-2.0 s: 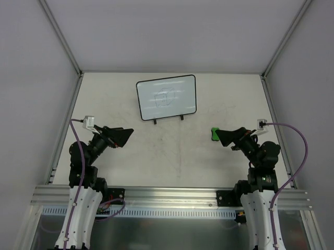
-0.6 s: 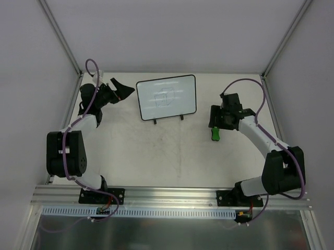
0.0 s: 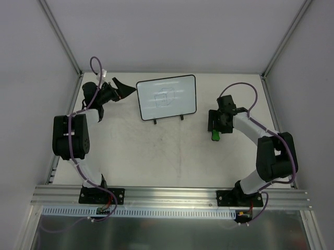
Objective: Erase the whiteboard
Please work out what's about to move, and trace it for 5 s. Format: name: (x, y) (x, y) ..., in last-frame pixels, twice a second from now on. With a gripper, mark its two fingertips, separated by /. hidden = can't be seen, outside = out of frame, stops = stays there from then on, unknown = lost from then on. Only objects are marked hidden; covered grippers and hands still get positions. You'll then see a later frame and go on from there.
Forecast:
green bone-shaped eraser: (215, 134) (215, 134) (214, 133) (214, 133) (209, 127) (197, 112) (182, 122) (172, 130) stops
left gripper: (136, 89)/(114, 78) (137, 91)/(116, 80) (139, 89)/(119, 77) (141, 89)/(132, 84) (142, 90)/(138, 88) (142, 90)/(138, 89) (142, 91)/(138, 90) stops
right gripper: (209, 131)/(222, 133) (209, 132)/(220, 133) (211, 132)/(217, 133) (211, 132)/(217, 133) (207, 125)/(213, 127) (197, 110)/(201, 112) (183, 106)/(187, 107) (171, 110)/(177, 111) (168, 126)/(177, 126) (166, 128)/(177, 130) (164, 131)/(177, 134)

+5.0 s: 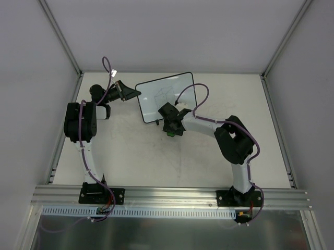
green bone-shaped eraser: (172, 130) (171, 130) (171, 128) (169, 114) (165, 92) (163, 92) (160, 109) (157, 108) (156, 97) (160, 109) (164, 109)
right gripper: (164, 131)/(177, 134) (165, 130)/(176, 133) (166, 128)/(175, 130) (165, 118)/(173, 118) (163, 96)/(169, 96) (161, 95)/(167, 95) (157, 111)/(163, 111) (155, 110)/(161, 111) (155, 99)/(161, 100) (158, 112)/(165, 112) (161, 112)/(168, 112)

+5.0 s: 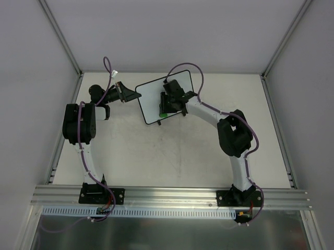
green bone-shaped eraser: (163, 110) (170, 98) (166, 99) (156, 106) (170, 95) (172, 89) (170, 88) (170, 89) (170, 90) (174, 93) (167, 103)
right gripper: (161, 113)/(167, 113) (168, 101)/(174, 101) (164, 101)/(171, 102) (154, 109)/(161, 109) (169, 97)/(174, 98) (170, 92)/(176, 93) (168, 91)/(175, 92) (168, 92)/(174, 93) (168, 93)/(174, 93) (171, 96)/(177, 96) (164, 106)/(170, 106)

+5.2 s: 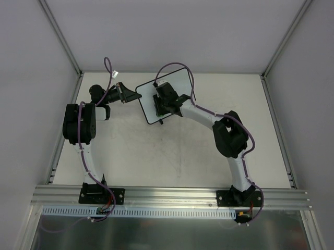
green bone-shaped eraser: (159, 110) (166, 105) (179, 98) (175, 100) (156, 108) (166, 109) (193, 119) (216, 141) (214, 147) stops
left gripper: (142, 96)/(138, 94) (142, 96)/(138, 94) (142, 96)/(138, 94) (142, 96)/(138, 94) (142, 96)/(138, 94) (142, 96)/(138, 94) (142, 96)/(138, 94) (141, 96)/(137, 94) (141, 97)/(136, 94) (134, 98)/(128, 96) (126, 108)/(117, 106)
right gripper: (157, 113)/(163, 113) (163, 108)/(170, 108) (177, 101)/(183, 101) (172, 103)/(179, 103) (154, 112)/(161, 111) (164, 112)/(170, 113) (191, 120)/(196, 124) (213, 142)/(220, 143) (209, 144)/(221, 146) (210, 142)/(222, 143) (211, 142)/(223, 144)

